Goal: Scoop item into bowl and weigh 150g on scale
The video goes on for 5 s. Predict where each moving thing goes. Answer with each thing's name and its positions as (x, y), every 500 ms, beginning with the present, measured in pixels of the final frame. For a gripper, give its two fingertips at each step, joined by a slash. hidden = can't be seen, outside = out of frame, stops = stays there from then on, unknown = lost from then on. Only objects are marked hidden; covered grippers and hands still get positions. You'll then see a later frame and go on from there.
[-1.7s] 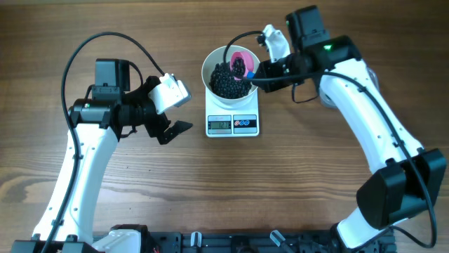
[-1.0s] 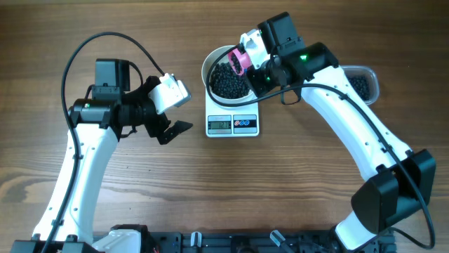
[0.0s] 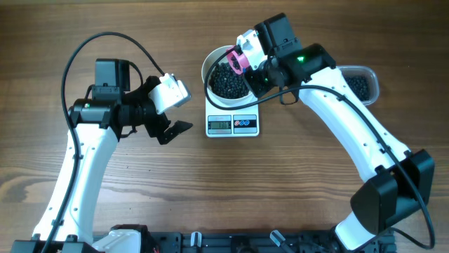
pink scoop with blue handle: (241, 65) (241, 65) (240, 66) (239, 66) (238, 67) (239, 66) (317, 46) (362, 71) (351, 83) (343, 85) (341, 87)
robot's right gripper: (250, 77)/(253, 75) (251, 77)/(253, 75) (250, 77)/(253, 75) (251, 77)/(253, 74) (248, 77)/(250, 74) (250, 74)/(253, 71) (316, 63)/(320, 62) (360, 84)/(363, 85) (353, 95)/(357, 95) (347, 95)/(350, 95) (336, 96)/(339, 97)

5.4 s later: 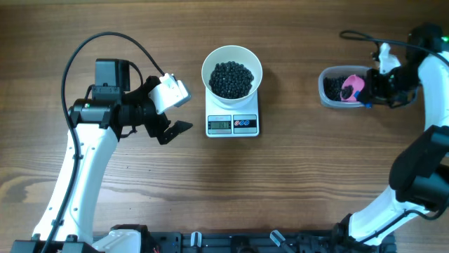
pink scoop with blue handle: (356, 91) (333, 61) (298, 61) (260, 66) (245, 67) (243, 65) (247, 62) (265, 60) (296, 65) (328, 69) (348, 68)
robot's right gripper: (359, 98)/(362, 98) (345, 72)/(347, 73) (277, 74)/(280, 73) (256, 82)/(258, 80) (251, 80)/(254, 78) (254, 78)/(257, 75) (252, 77)/(255, 75) (272, 71)/(274, 70) (287, 67)/(289, 67) (366, 85)/(369, 85) (363, 86)/(367, 85)

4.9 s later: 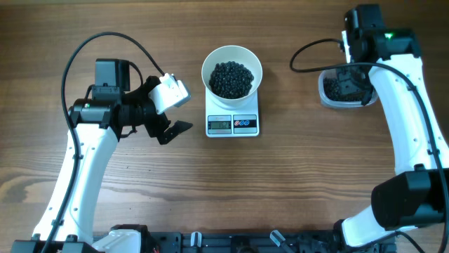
pink scoop with blue handle: (354, 73) (328, 48) (277, 52) (238, 67) (237, 68) (240, 69) (248, 66) (250, 61) (251, 56) (244, 60) (251, 56)
robot's right gripper: (361, 86)/(365, 85) (342, 72)/(346, 71) (256, 67)/(259, 65) (248, 83)/(251, 81) (248, 82)/(250, 80) (240, 86)/(242, 85) (261, 66)/(264, 65) (263, 65)/(265, 64) (260, 69)/(262, 68) (256, 72)/(259, 70) (258, 69)/(261, 68)

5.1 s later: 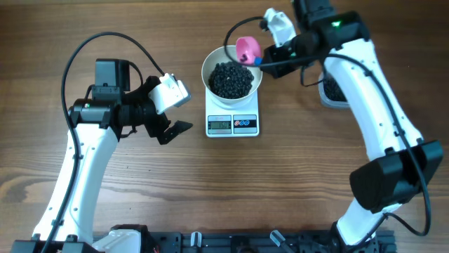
pink scoop with blue handle: (253, 55) (258, 52) (257, 53) (273, 51) (332, 71) (359, 75) (339, 58) (280, 63) (239, 69) stops
robot's right gripper: (262, 67)/(265, 65) (271, 62)/(273, 61) (271, 63)/(273, 62) (287, 61)/(289, 61) (383, 80)/(387, 80) (363, 90)/(367, 89) (346, 78)/(350, 77) (258, 70)/(261, 69) (253, 81)/(255, 79) stops

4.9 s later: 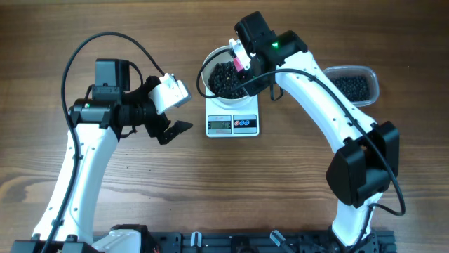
pink scoop with blue handle: (243, 68) (239, 71) (250, 65) (256, 47) (266, 38) (264, 41) (258, 45) (253, 49) (251, 52) (250, 55) (245, 56)
robot's right gripper: (253, 82)/(255, 80) (249, 86)/(252, 84) (259, 73)/(262, 72) (260, 57)/(263, 56) (277, 51)/(279, 51) (281, 49)/(283, 49) (278, 51)/(281, 51) (264, 61)/(267, 60) (262, 64)/(264, 63) (258, 68)/(261, 67) (255, 68)/(258, 67)

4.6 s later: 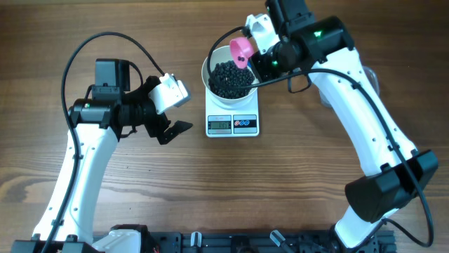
pink scoop with blue handle: (246, 57) (244, 56) (245, 56) (246, 56) (242, 58) (239, 59) (238, 57) (238, 56) (242, 56) (248, 50) (254, 44)
robot's right gripper: (255, 70)/(258, 68) (254, 69)/(257, 67) (254, 70)/(257, 67) (257, 68)/(260, 66) (254, 69)/(257, 67) (251, 69)/(253, 67) (254, 67)/(257, 65) (255, 66)/(257, 64) (254, 68)/(257, 66) (263, 60)/(266, 59) (268, 59)/(271, 58)

